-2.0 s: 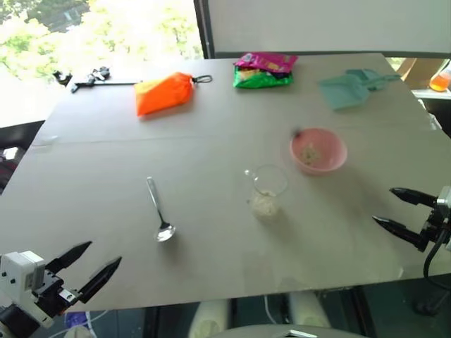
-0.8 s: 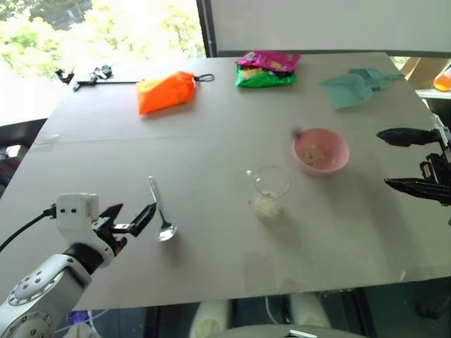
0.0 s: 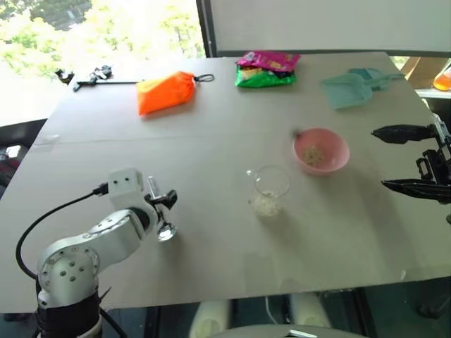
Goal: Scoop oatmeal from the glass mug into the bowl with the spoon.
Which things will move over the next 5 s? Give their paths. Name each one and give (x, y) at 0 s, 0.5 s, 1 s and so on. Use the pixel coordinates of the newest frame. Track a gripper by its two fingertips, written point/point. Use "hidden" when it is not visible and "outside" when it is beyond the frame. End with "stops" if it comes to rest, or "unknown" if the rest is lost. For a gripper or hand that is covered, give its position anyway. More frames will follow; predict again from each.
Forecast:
metal spoon: (161, 211) (161, 211) (187, 129) (245, 101) (251, 111) (252, 111) (309, 99) (335, 99) (331, 99) (307, 101) (269, 102)
glass mug with oatmeal: (266, 192) (271, 192) (268, 192) (266, 192) (261, 190) (261, 190) (261, 190) (261, 190) (260, 190) (250, 176) (234, 152)
left gripper: (149, 195)/(174, 191) (152, 199)/(158, 199) (183, 117)/(190, 117) (249, 92)/(253, 96) (256, 101)/(259, 106) (257, 103)/(260, 107) (223, 154)/(235, 167) (225, 170)/(239, 184) (240, 167)/(244, 174) (231, 154)/(234, 159) (212, 134)/(215, 137)
right gripper: (371, 133)/(381, 182) (368, 142)/(378, 191) (361, 86)/(345, 117) (288, 75)/(268, 82) (271, 73)/(256, 77) (264, 80)/(259, 83) (331, 71)/(326, 74) (361, 71)/(356, 75) (357, 71)/(352, 74) (329, 72)/(324, 75) (285, 73)/(279, 76)

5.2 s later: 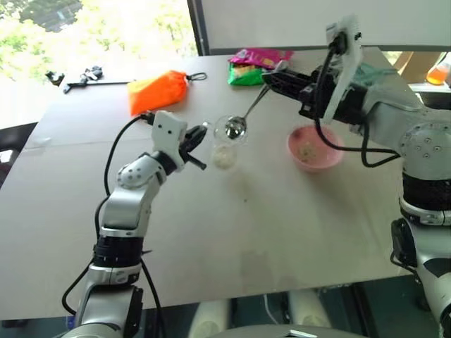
metal spoon: (254, 103) (240, 121) (233, 129) (237, 121) (238, 118) (241, 115) (245, 115) (268, 100) (295, 90) (326, 88) (344, 101)
glass mug with oatmeal: (227, 142) (228, 138) (226, 139) (227, 139) (227, 139) (227, 140) (226, 143) (233, 140) (247, 134) (258, 130) (259, 129)
left gripper: (204, 125)/(207, 128) (206, 119)/(209, 122) (206, 118)/(209, 121) (205, 120)/(208, 123) (205, 121)/(208, 124) (206, 122)/(208, 125) (205, 126)/(208, 129) (211, 124)/(214, 127) (224, 119)/(227, 121) (235, 115)/(238, 117) (236, 113)/(239, 115)
right gripper: (267, 73)/(261, 76) (244, 98)/(239, 101) (240, 104)/(234, 108) (245, 94)/(239, 97) (247, 91)/(242, 94) (251, 89)/(246, 92) (260, 84)/(255, 88) (290, 70)/(285, 73) (321, 62)/(316, 65) (356, 62)/(351, 66) (370, 77)/(365, 80)

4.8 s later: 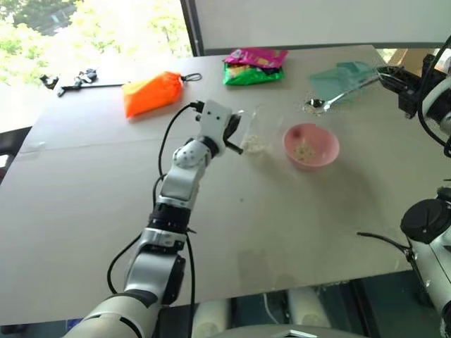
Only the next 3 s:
metal spoon: (348, 92) (338, 115) (325, 74) (288, 92) (254, 118) (195, 125) (193, 127)
glass mug with oatmeal: (261, 130) (256, 127) (256, 127) (259, 118) (246, 125) (190, 136) (190, 139)
left gripper: (238, 114)/(241, 116) (234, 111)/(237, 113) (233, 111)/(236, 113) (236, 103)/(239, 105) (221, 111)/(224, 113) (164, 132)/(168, 133) (159, 136)/(173, 137)
right gripper: (381, 67)/(376, 70) (353, 92)/(347, 95) (351, 46)/(344, 49) (305, 64)/(298, 66) (282, 81)/(258, 94) (326, 150)/(307, 184) (330, 170)/(314, 208)

